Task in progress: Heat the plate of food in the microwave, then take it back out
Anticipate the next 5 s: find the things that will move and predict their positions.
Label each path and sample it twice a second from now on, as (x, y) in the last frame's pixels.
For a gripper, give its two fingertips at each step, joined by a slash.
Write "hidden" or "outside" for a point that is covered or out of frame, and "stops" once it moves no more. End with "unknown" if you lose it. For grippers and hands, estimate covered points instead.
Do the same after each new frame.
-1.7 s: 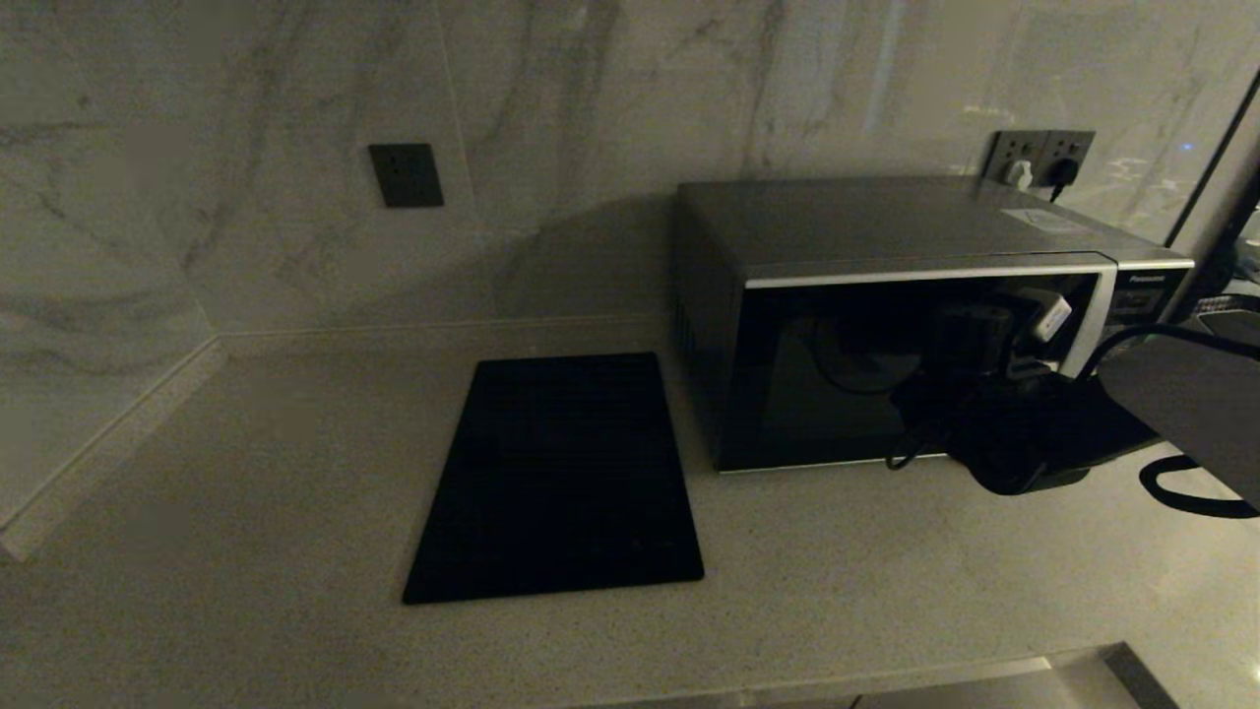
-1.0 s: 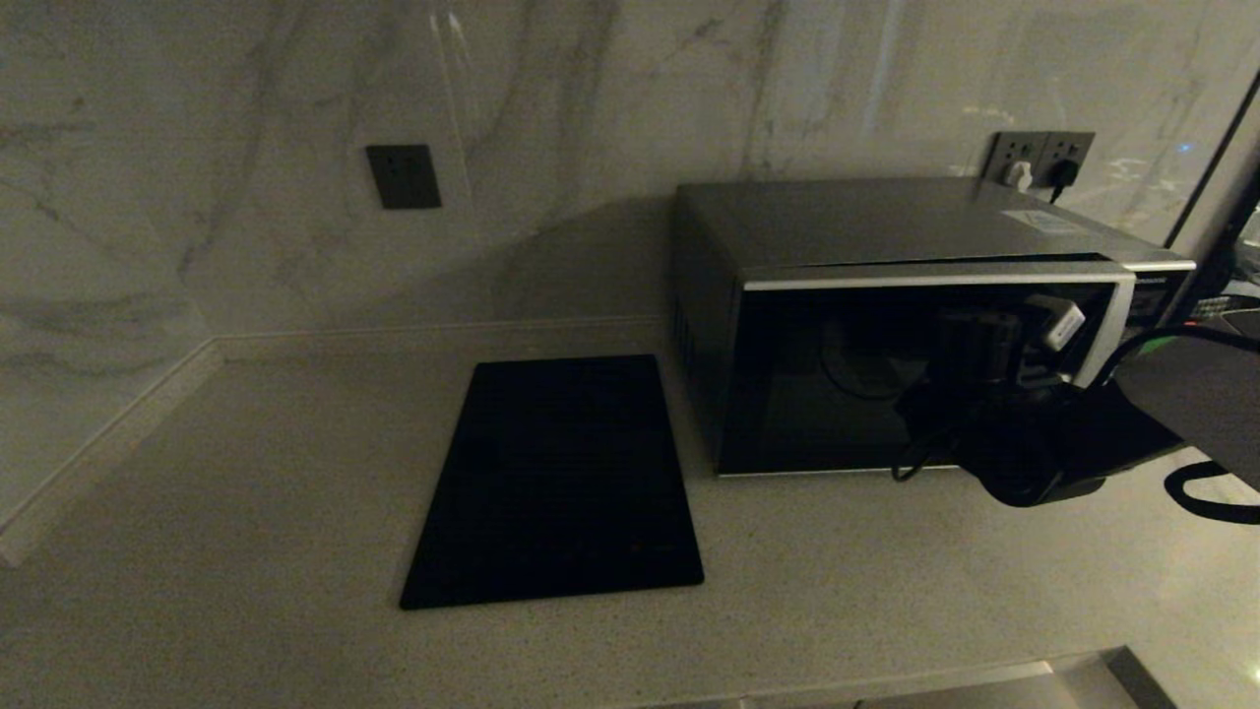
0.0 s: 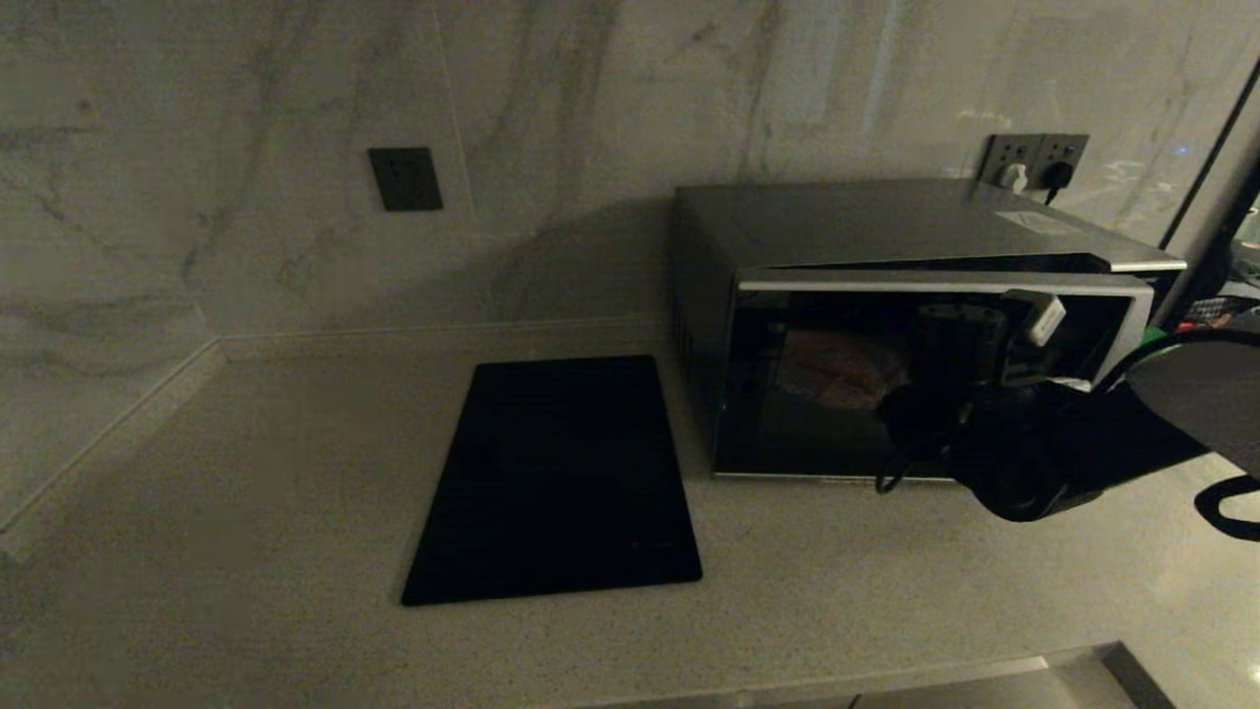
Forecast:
robot's right gripper: (1081, 387)/(1084, 388) (1026, 355)/(1029, 356) (1200, 290)/(1204, 291) outside outside outside outside outside (1152, 225)/(1154, 226) (1127, 236)/(1129, 237) (1087, 259)/(1089, 260)

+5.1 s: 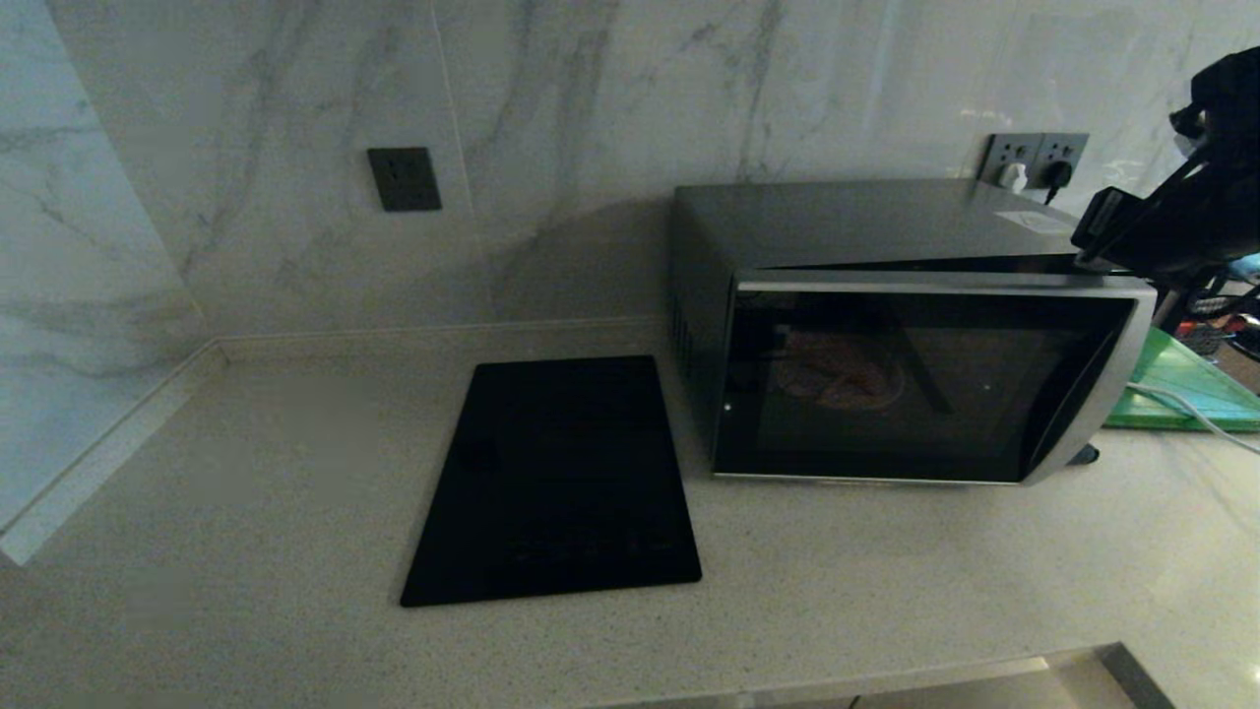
microwave door: (925, 378) (936, 387) (955, 404) (960, 460) (966, 516) (901, 541) (848, 549) (828, 548) stops
robot's right gripper: (1086, 260)/(1088, 261) (1098, 285)/(1100, 286) (1124, 301)/(1127, 302) (1143, 355)/(1146, 356) (1162, 406)/(1166, 407) (1048, 495)/(1052, 496) (998, 556)/(1001, 556) (901, 556)/(904, 556) (908, 565)/(912, 565) (985, 532)/(988, 532) (1223, 462)/(1226, 462)

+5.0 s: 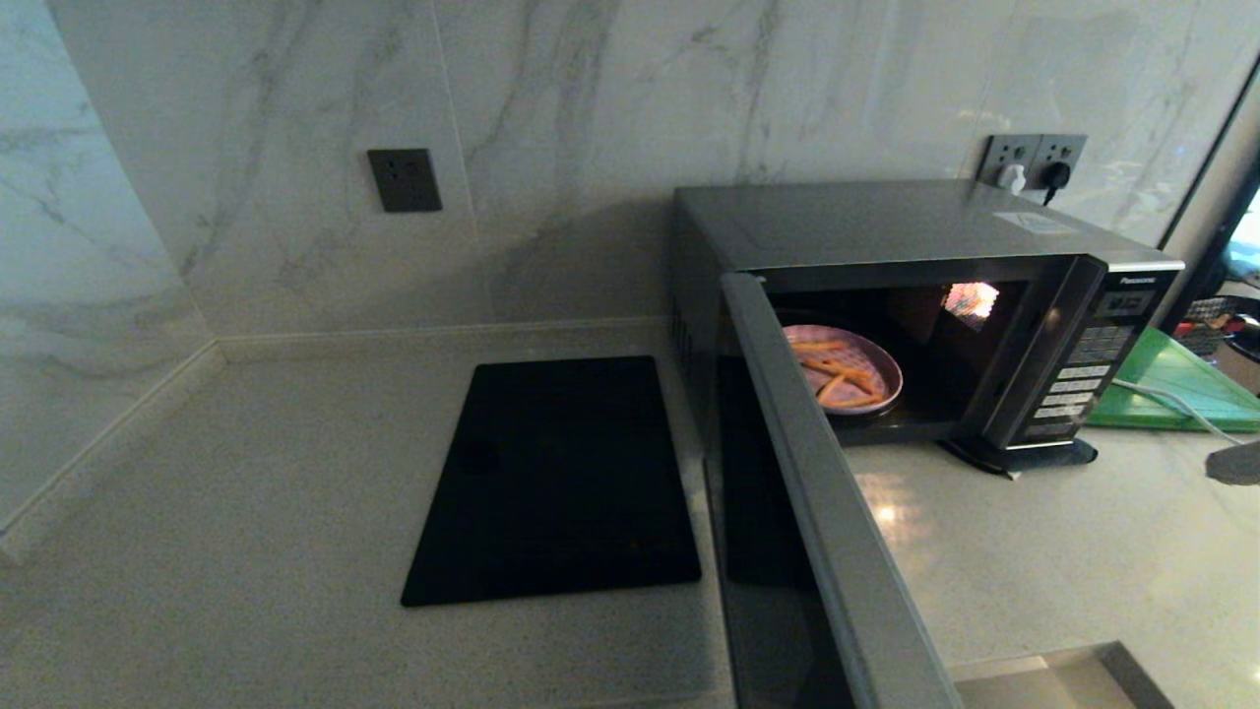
robot's right gripper: (1223, 462)/(1226, 462) (1164, 463)/(1179, 467) (1072, 400)/(1138, 420) (989, 312)/(1055, 369) (951, 311)/(999, 379) (929, 343)/(980, 407) (926, 344)/(964, 413) (910, 377)/(949, 443) (894, 396)/(934, 460) (879, 403)/(920, 466) (880, 400)/(922, 464)

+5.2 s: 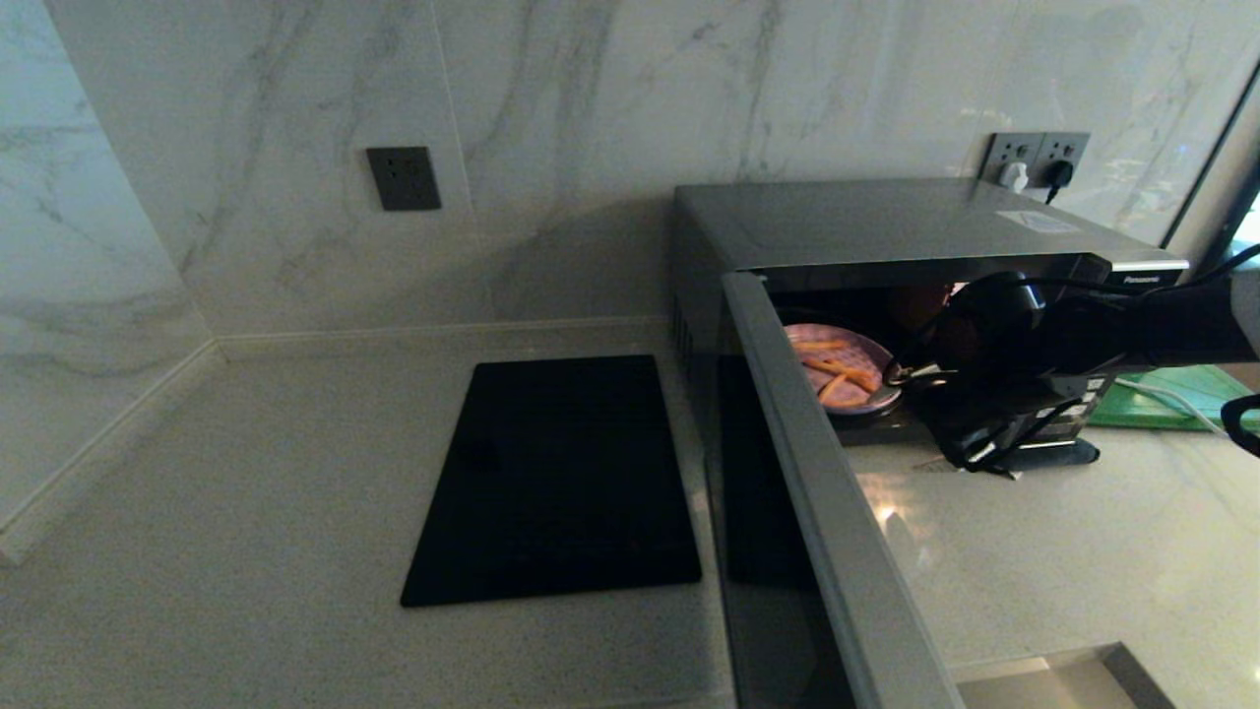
purple plate of fries: (835, 370) (835, 370) (837, 372) (841, 374) (846, 373) (859, 376) (862, 370) (869, 380) (894, 396) (982, 477) (1147, 545)
robot's right gripper: (881, 401)/(923, 464) (886, 402)/(930, 464) (889, 409)/(937, 469) (894, 408)/(943, 468) (900, 413)/(932, 453) (920, 425)/(921, 426) (927, 412)/(929, 413) (942, 412)/(944, 414) (978, 435)/(980, 437) (1098, 527)/(1101, 530) outside

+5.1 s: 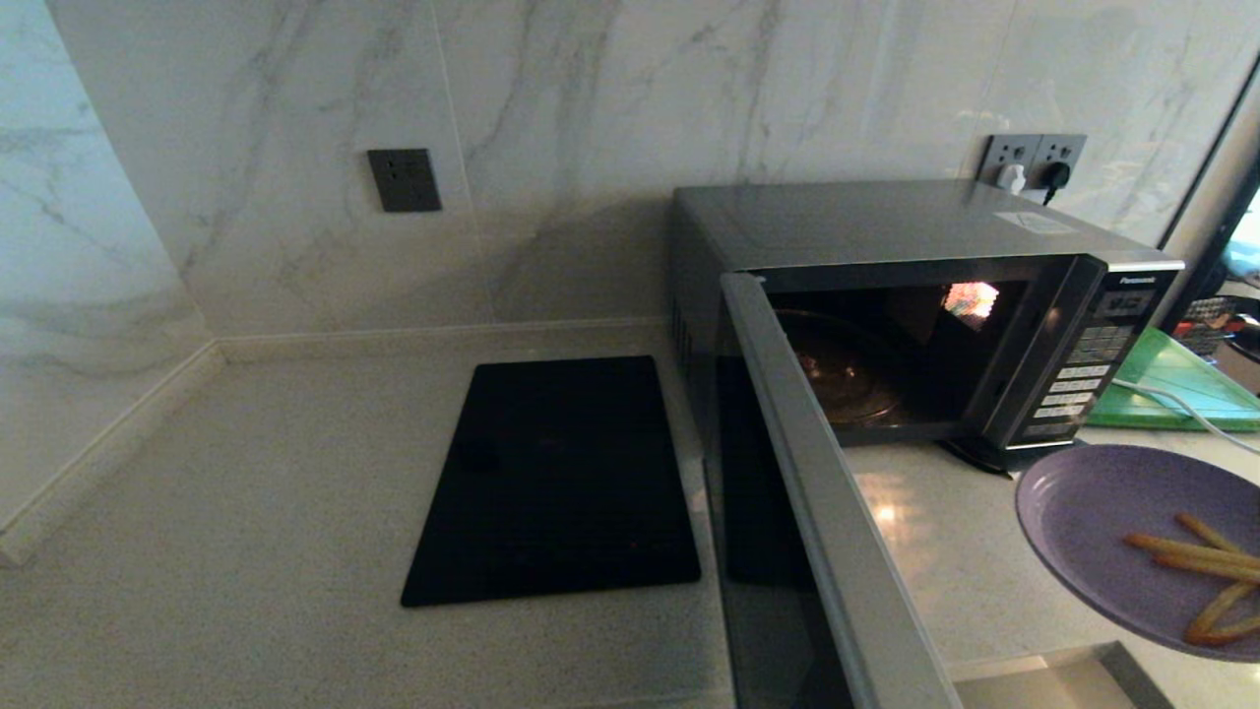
purple plate of fries: (1169, 553) (1254, 594) (1258, 610) (1258, 633) (1258, 643) (1258, 624) (1258, 614) stops

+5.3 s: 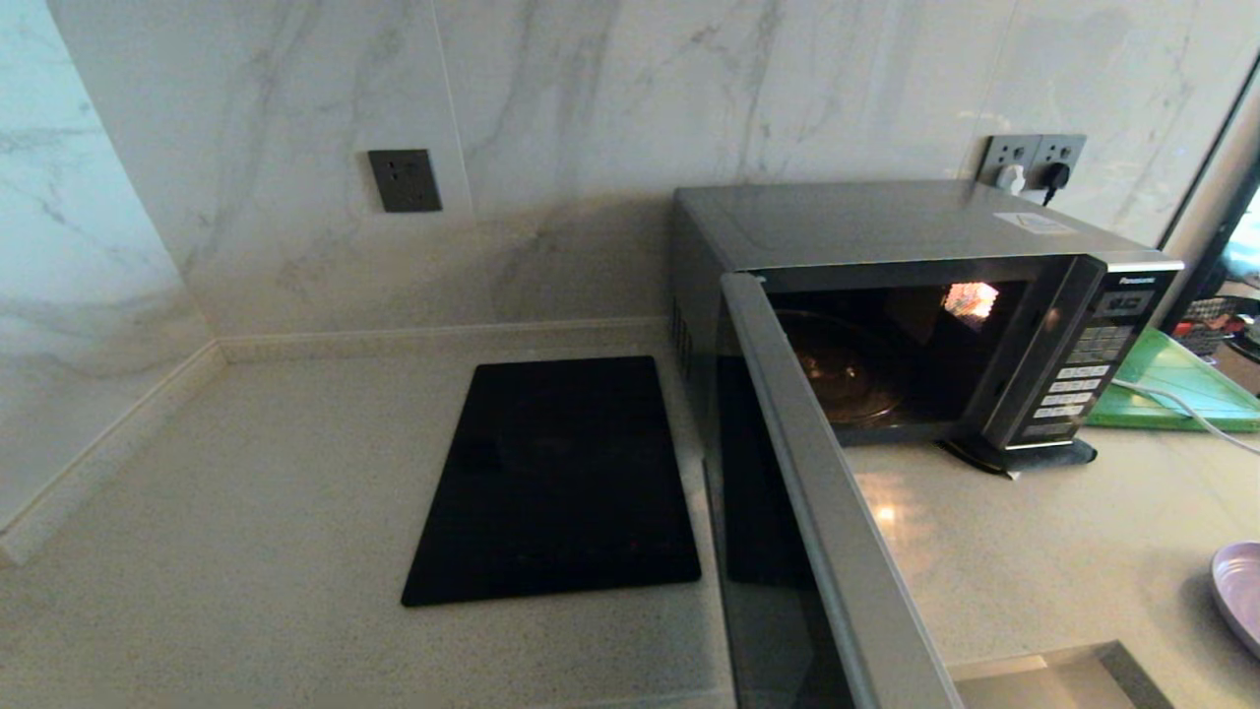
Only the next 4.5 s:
robot's right gripper: outside (1231, 334)/outside outside (1255, 315)/(1258, 316) (1102, 247)/(1105, 249) (922, 205)/(926, 206) (835, 357)/(838, 356) (828, 463)/(833, 460) (731, 513)/(736, 511) (777, 549)/(781, 547)

